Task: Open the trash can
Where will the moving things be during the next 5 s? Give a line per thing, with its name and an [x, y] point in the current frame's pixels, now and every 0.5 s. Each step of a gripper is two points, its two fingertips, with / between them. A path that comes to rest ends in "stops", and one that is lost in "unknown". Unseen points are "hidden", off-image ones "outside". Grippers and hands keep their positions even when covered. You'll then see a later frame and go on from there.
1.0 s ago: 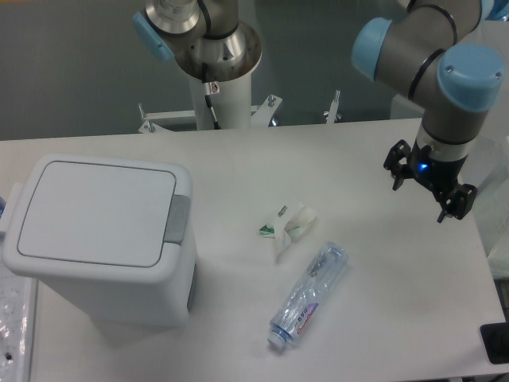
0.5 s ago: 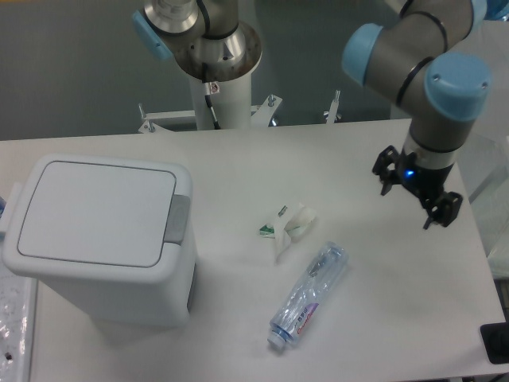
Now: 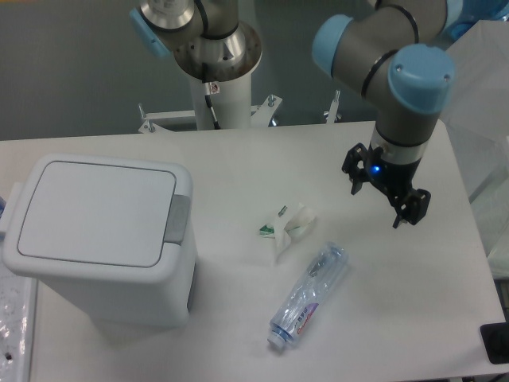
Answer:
white trash can lid: [97, 213] [97, 213] [97, 213] [97, 213] [97, 213] [97, 213] [97, 213] [79, 204] [51, 189] [26, 177] [23, 176]
gripper: [394, 224]/[355, 194] [395, 223]/[347, 200] [369, 239]/[315, 221] [340, 237]/[287, 218] [312, 239]/[256, 224] [261, 239]/[203, 226] [246, 238]/[189, 225] [237, 238]/[180, 226] [237, 239]/[181, 227] [238, 237]/[181, 225] [294, 246]/[234, 233]

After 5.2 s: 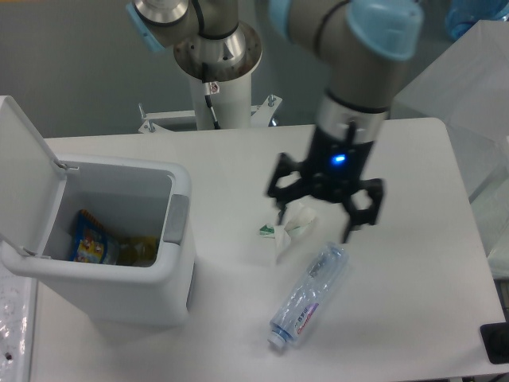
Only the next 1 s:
gripper: [339, 240]/[280, 223] [379, 229]/[323, 211] [363, 229]/[323, 198]

